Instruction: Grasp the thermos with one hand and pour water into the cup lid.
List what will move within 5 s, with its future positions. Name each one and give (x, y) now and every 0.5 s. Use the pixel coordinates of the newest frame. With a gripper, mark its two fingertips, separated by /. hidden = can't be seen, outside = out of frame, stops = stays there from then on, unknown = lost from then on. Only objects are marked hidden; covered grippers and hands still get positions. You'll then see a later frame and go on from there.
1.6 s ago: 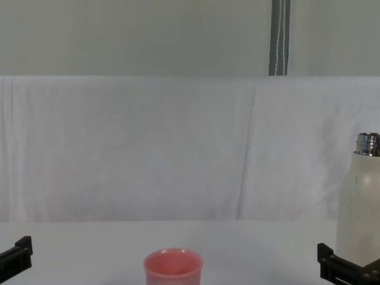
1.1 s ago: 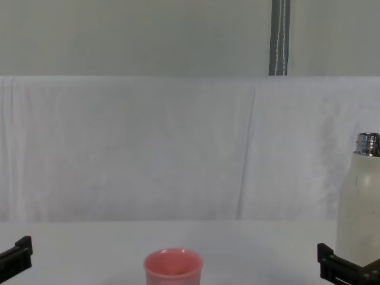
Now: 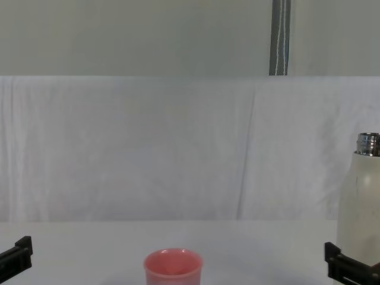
cream thermos bottle: (364, 221) (364, 221) (364, 221) (364, 221) (364, 221) (366, 220) (361, 220) (360, 220) (360, 220) (359, 214) (349, 187)
robot's right gripper: (328, 243)/outside (356, 242)/outside (350, 246)/outside (350, 241)/outside (348, 236)/outside (341, 228)/outside (332, 224)/outside (326, 222)/(376, 219) (328, 222)/(375, 220) (327, 219)/(375, 216) (312, 186)/(357, 171)

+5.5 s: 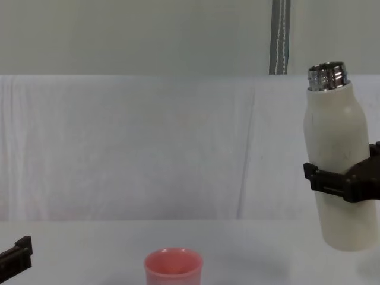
cream thermos bottle: (340, 159) (325, 165) (299, 180) (270, 200) (263, 215) (266, 220) (265, 221) (260, 223) (256, 223) (257, 219) (259, 216)
robot's right gripper: (304, 163)/(347, 144) (296, 173)/(336, 147) (268, 195)/(298, 155) (246, 220)/(267, 172) (243, 237)/(260, 187) (253, 241)/(265, 190) (253, 241)/(264, 188) (248, 246)/(256, 192) (247, 246)/(252, 192) (247, 240)/(250, 187) (250, 237)/(252, 184)

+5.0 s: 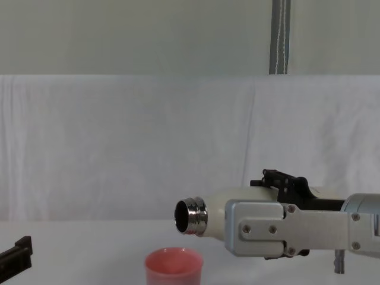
cream thermos bottle: (259, 216) (259, 213) (259, 211) (258, 210) (256, 209) (257, 209) (257, 208) (258, 208) (259, 209) (261, 211) (273, 198)
robot's right gripper: (250, 237)/(252, 184) (250, 235)/(251, 182) (251, 233)/(251, 180) (248, 233)/(248, 179) (248, 232)/(247, 178) (250, 232)/(249, 178) (250, 230)/(248, 177) (251, 231)/(249, 178) (252, 230)/(251, 177) (252, 231)/(253, 178) (251, 227)/(264, 176)

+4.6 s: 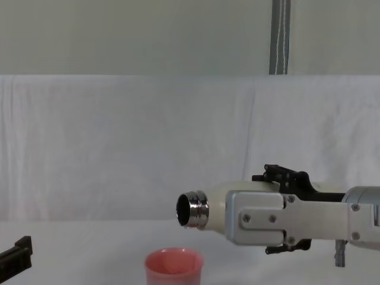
cream thermos bottle: (261, 211) (276, 195) (291, 179) (304, 165) (311, 158) (331, 164) (344, 177) (356, 191) (365, 202) (367, 210) (365, 213)
robot's right gripper: (252, 232)/(253, 179) (250, 221)/(267, 171) (254, 188)/(287, 151) (270, 175)/(308, 145) (277, 166)/(317, 142) (296, 167)/(338, 150) (314, 179)/(358, 169) (328, 191)/(373, 184) (334, 204)/(379, 197) (335, 210)/(379, 203) (332, 213)/(377, 207)

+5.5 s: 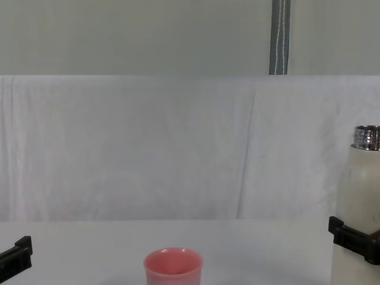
robot's right gripper: (330, 216)/(375, 210) (330, 220)/(374, 215) (330, 219)/(375, 214) (330, 220)/(377, 214) (329, 222)/(376, 216) (330, 222)/(377, 217) (335, 225)/outside (343, 225)/outside (337, 225)/outside (341, 229)/outside (349, 233)/outside

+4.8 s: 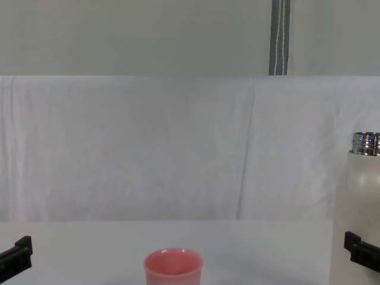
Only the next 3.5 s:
robot's right gripper: (345, 232)/outside (356, 238)/outside (368, 253)/outside (345, 260)/outside (317, 271)/(373, 252) stops

